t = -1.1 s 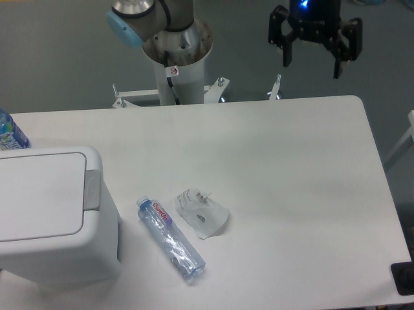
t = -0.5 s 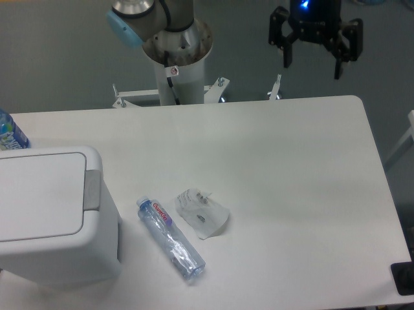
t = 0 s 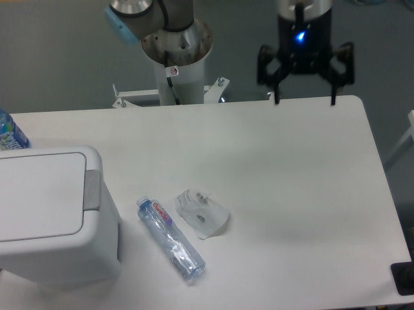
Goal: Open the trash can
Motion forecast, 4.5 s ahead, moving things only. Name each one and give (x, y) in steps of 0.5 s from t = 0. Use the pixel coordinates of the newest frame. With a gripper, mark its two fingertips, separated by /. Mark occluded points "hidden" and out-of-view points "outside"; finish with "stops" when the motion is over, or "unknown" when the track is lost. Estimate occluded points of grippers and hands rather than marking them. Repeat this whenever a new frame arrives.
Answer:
gripper: (331, 101)/(279, 101) (282, 141)/(231, 148) (231, 161)/(181, 170) (192, 179)/(141, 183) (168, 186)/(116, 188) (156, 190)/(104, 192) (152, 191)/(101, 192) (152, 192)/(101, 193) (151, 192)/(100, 193) (173, 186)/(117, 191)

